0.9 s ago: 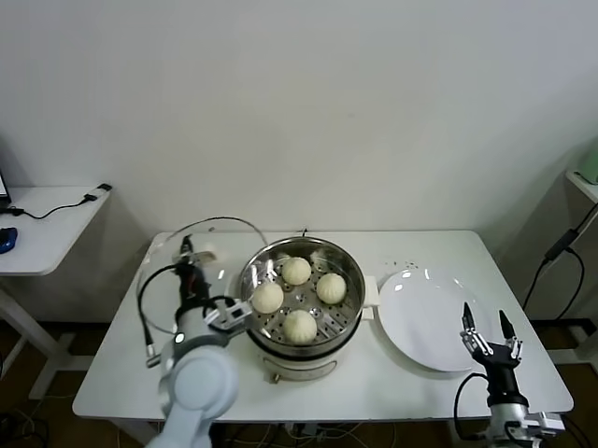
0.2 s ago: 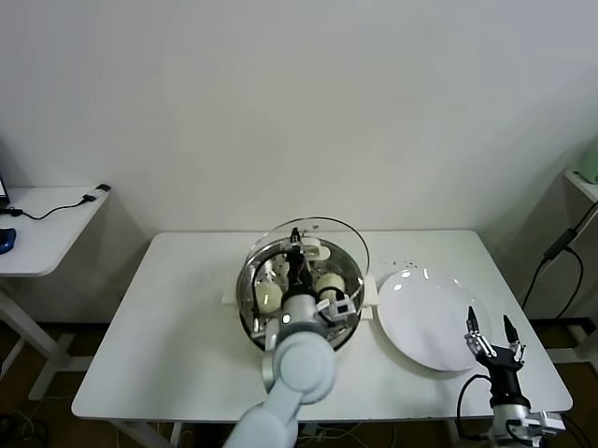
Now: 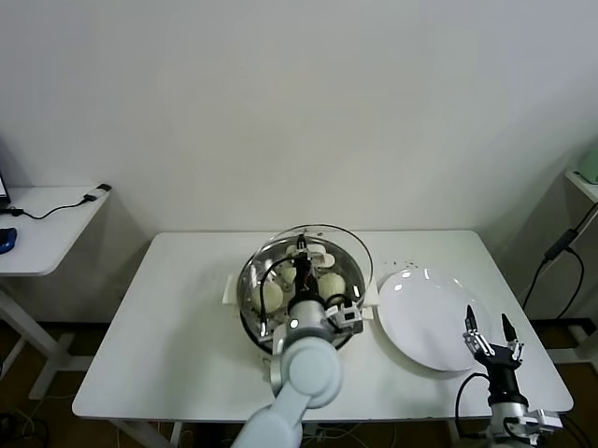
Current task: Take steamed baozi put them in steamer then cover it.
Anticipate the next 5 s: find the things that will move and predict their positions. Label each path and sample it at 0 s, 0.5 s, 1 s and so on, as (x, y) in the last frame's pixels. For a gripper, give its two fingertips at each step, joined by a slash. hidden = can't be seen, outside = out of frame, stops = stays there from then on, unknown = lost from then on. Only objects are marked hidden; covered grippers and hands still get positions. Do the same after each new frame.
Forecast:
glass lid with cream handle: (311, 276) (307, 283) (302, 288) stops
robot's left gripper: (298, 235)/(299, 238) (298, 242)/(299, 245) (292, 248)/(293, 251) (293, 248)/(293, 251) (295, 250)/(295, 253) (295, 250)/(295, 252) (295, 252)/(295, 255) (294, 253)/(294, 256) (296, 249)/(297, 264) (288, 246)/(295, 274) (268, 242)/(281, 270)
robot's right gripper: (500, 315)/(467, 306) (497, 314)/(464, 305) (494, 314)/(461, 305) (493, 315)/(460, 307) (492, 316)/(459, 307) (490, 316)/(457, 308) (490, 317)/(457, 308) (490, 317)/(457, 308) (489, 317)/(456, 309) (488, 316)/(456, 308) (483, 317)/(450, 309)

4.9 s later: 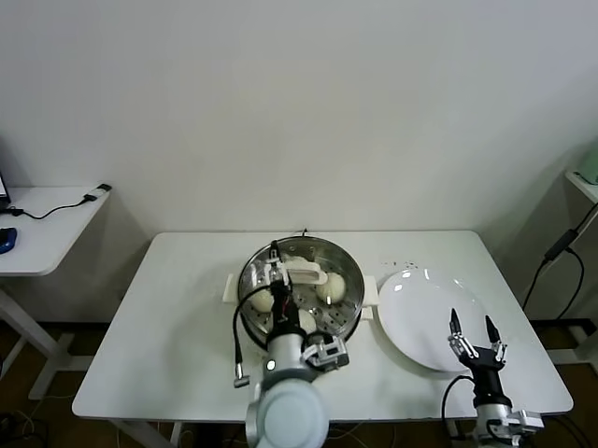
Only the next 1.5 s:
robot's left gripper: (273, 243)/(285, 271) (212, 245)/(235, 270) (167, 288)/(203, 305) (156, 319)/(195, 325)
robot's right gripper: (485, 316)/(452, 309) (470, 319)/(436, 314) (458, 325)/(423, 323) (457, 335)/(421, 334)

